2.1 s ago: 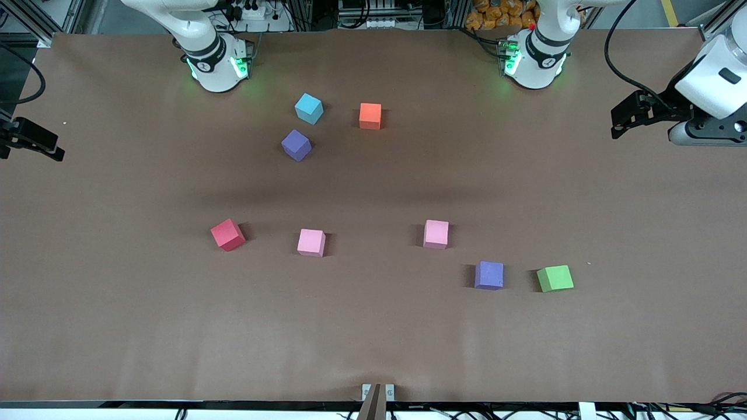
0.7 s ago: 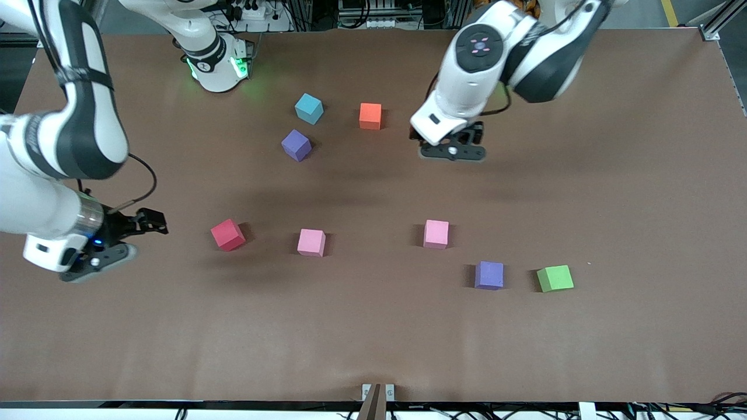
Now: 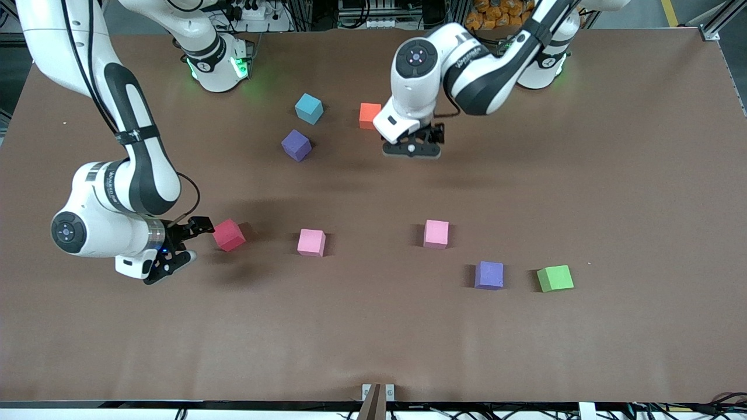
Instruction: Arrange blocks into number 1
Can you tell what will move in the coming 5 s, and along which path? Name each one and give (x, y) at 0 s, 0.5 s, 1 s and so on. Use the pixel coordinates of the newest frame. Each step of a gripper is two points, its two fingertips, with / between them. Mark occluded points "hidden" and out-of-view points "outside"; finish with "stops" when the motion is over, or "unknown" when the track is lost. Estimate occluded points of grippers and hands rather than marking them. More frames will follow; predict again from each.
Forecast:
red block: (228, 234) (228, 234) (228, 234) (228, 234) (228, 234) (227, 236) (232, 232) (239, 227) (242, 222) (244, 219) (248, 216)
pink block: (435, 233) (435, 233) (435, 233) hidden hidden (377, 191) (374, 174) (370, 151) (367, 141) stops
robot's left gripper: (395, 145)/(428, 147) (413, 194)/(446, 199) (416, 218)/(448, 223) (419, 230)/(450, 233) (419, 230)/(442, 233) (377, 197)/(395, 197) (358, 162)/(375, 161) (356, 140)/(372, 141) (360, 136)/(376, 137) (358, 137)/(374, 138) (350, 136)/(376, 137)
robot's right gripper: (185, 246)/(212, 229) (196, 245)/(223, 230) (205, 245)/(232, 231) (213, 244)/(239, 230) (215, 245)/(241, 231) (220, 244)/(237, 235) (217, 247)/(235, 241) (224, 233)/(245, 231) (233, 227)/(253, 228) (234, 223)/(255, 224) (235, 221)/(256, 222)

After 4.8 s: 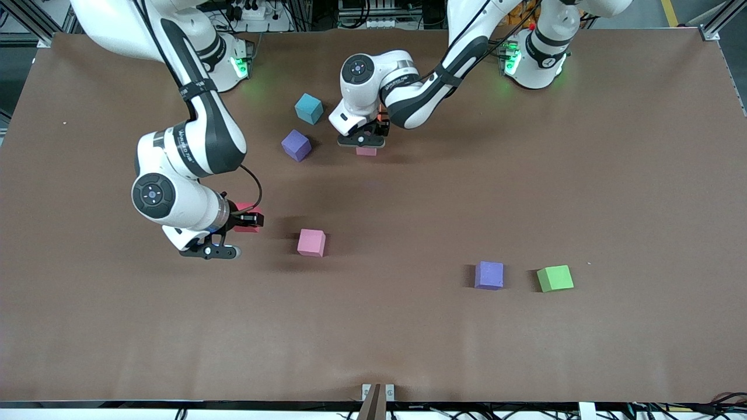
red block: (245, 217) (255, 213) (302, 195) (338, 174) (357, 161) stops
purple block: (489, 275) (489, 275) (489, 275) (489, 275) (489, 275) (489, 275) (489, 275) (483, 275) (474, 274) (466, 273) hidden
robot's left gripper: (354, 136)/(375, 137) (347, 144)/(378, 144) (401, 191)/(435, 188) (467, 234)/(502, 233) (484, 258)/(519, 258) (477, 265)/(511, 264) (480, 272)/(514, 273) (477, 276)/(510, 276) (478, 276)/(499, 277) (446, 267)/(466, 268) (381, 228)/(400, 228)
robot's right gripper: (235, 222)/(256, 223) (243, 218)/(264, 220) (289, 195)/(310, 197) (335, 169)/(354, 170) (352, 158)/(370, 159) (348, 159)/(374, 160) (321, 171)/(352, 175) (292, 215)/(323, 219) (291, 241)/(321, 243) (292, 245)/(322, 247) (294, 247)/(313, 249)

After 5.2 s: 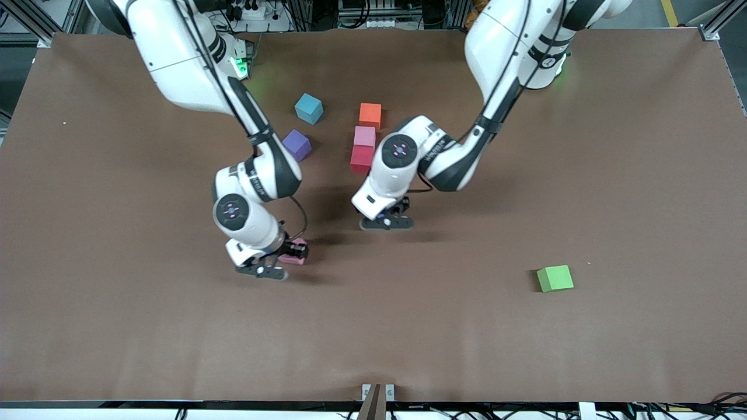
pink block: (292, 251) (259, 256) (243, 247) (242, 235) (249, 225) (255, 215) (285, 211) (329, 210) (361, 203) stops
robot's left gripper: (367, 214)/(385, 214) (353, 199)/(372, 199) (350, 192)/(369, 192) (350, 186)/(369, 187) (349, 182)/(367, 183) (343, 183)/(372, 184) (364, 218)/(399, 216) (466, 233)/(506, 234) (553, 202)/(600, 206) (589, 182)/(636, 184) (614, 171)/(663, 175)
robot's right gripper: (282, 253)/(300, 256) (248, 264)/(267, 267) (229, 251)/(249, 254) (230, 231)/(250, 234) (236, 220)/(256, 221) (245, 216)/(265, 218) (270, 211)/(290, 211) (322, 214)/(341, 213) (353, 207)/(371, 206) (349, 207)/(368, 206) (344, 204)/(367, 203)

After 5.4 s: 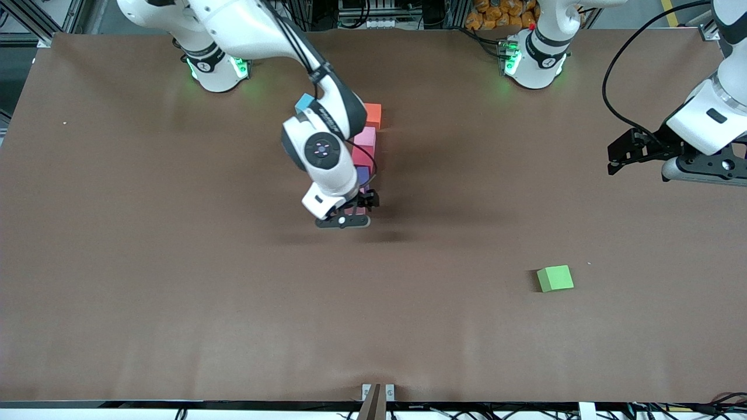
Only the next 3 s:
robot's left gripper: (611, 172)/(661, 177) (606, 167)/(655, 170) (601, 158)/(650, 158) stops
robot's right gripper: (337, 210)/(368, 208) (283, 228)/(319, 222) (192, 230)/(234, 225) (71, 185)/(116, 187) (35, 160)/(81, 161) stops

